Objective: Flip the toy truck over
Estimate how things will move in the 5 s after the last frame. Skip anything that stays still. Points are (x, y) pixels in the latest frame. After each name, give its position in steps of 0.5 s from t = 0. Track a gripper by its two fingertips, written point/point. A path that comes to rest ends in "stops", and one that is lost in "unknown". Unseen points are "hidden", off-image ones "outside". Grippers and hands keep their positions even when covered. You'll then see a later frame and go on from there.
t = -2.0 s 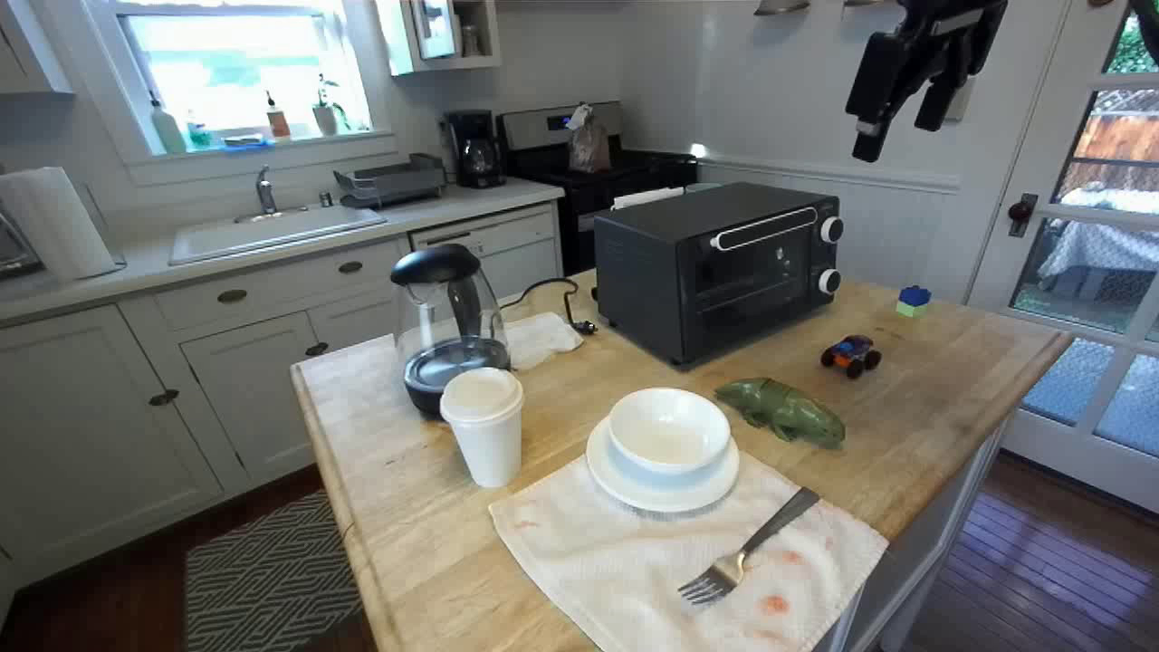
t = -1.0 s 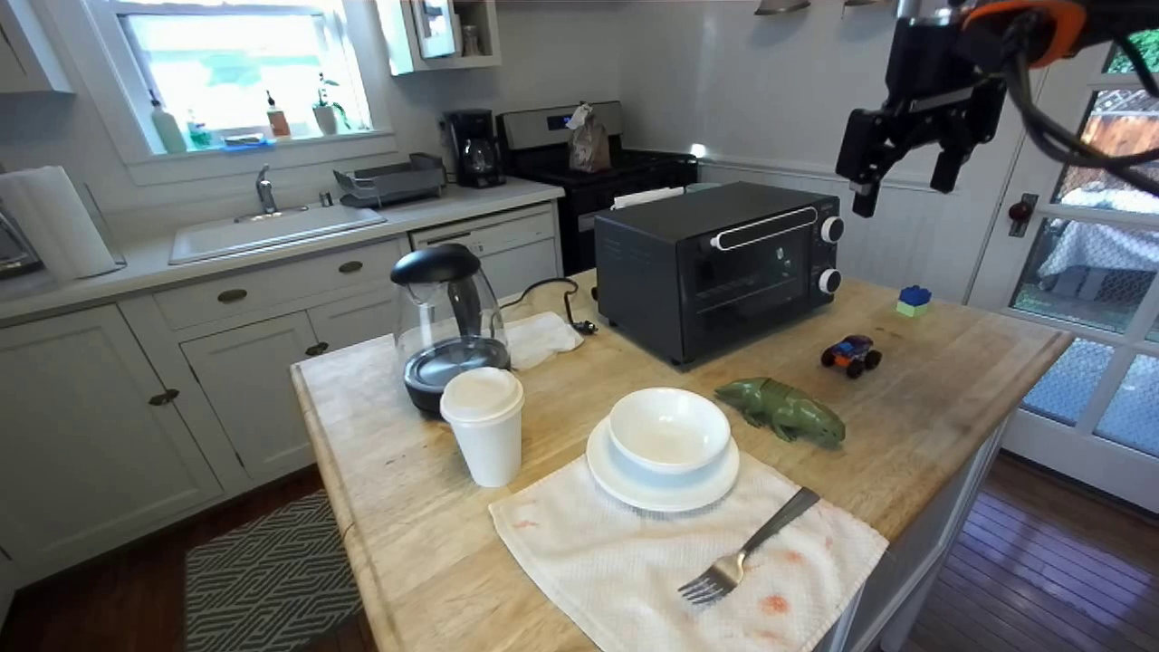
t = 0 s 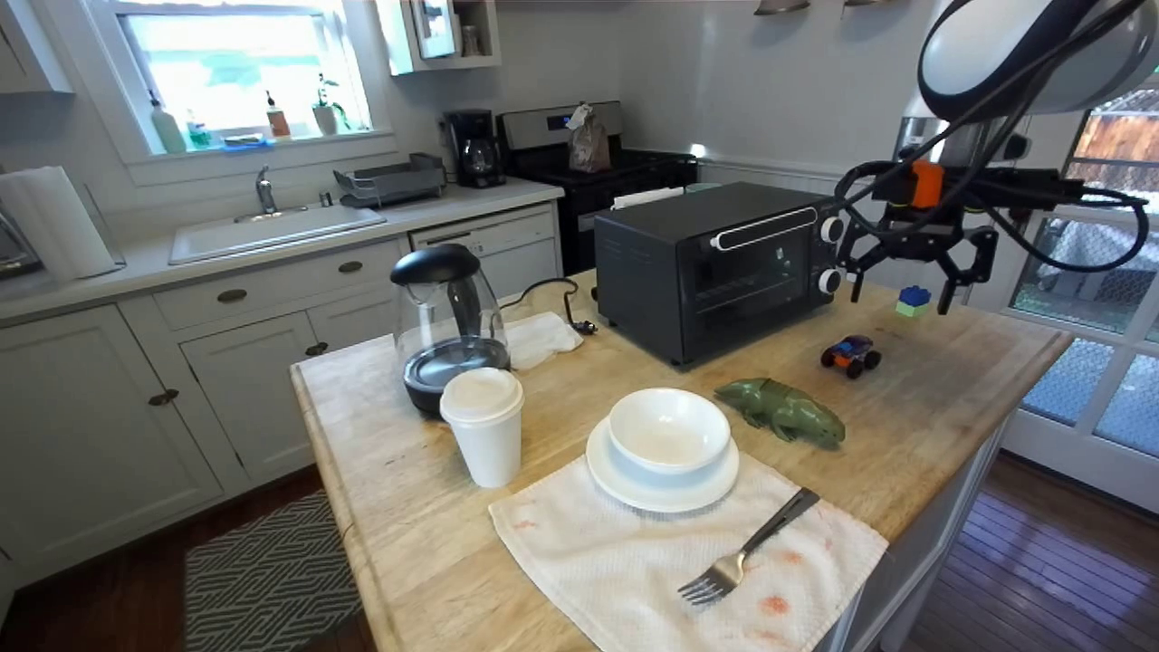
blue and orange toy truck: (851, 357) (851, 357) (851, 357) (851, 357) (851, 357) (851, 357) (851, 357) (848, 356) (844, 352) (849, 345) (871, 326)
gripper: (939, 311)/(858, 301) (932, 317)/(853, 305) (932, 330)/(857, 314) (911, 343)/(845, 322) (902, 347)/(842, 326) (898, 360)/(840, 340) (887, 368)/(836, 350) (874, 367)/(839, 354) (871, 356)/(835, 345) (876, 338)/(838, 328) (892, 318)/(854, 309)

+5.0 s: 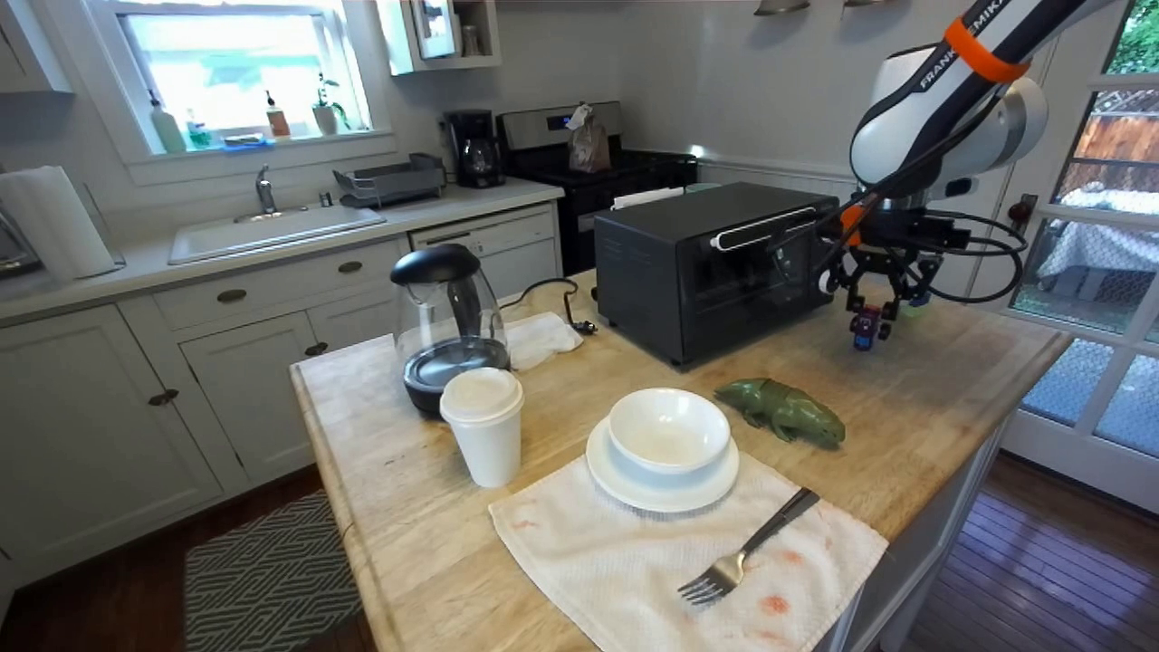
blue and orange toy truck: (871, 326) (881, 323) (878, 322) (860, 346) (839, 349) stops
gripper: (892, 318)/(854, 309) (902, 312)/(863, 306) (894, 324)/(855, 317) (872, 365)/(833, 354) (853, 368)/(816, 354) (859, 359)/(805, 337) (865, 334)/(804, 312) (896, 304)/(826, 293) (907, 285)/(839, 284) (909, 273)/(843, 274) (914, 263)/(848, 263)

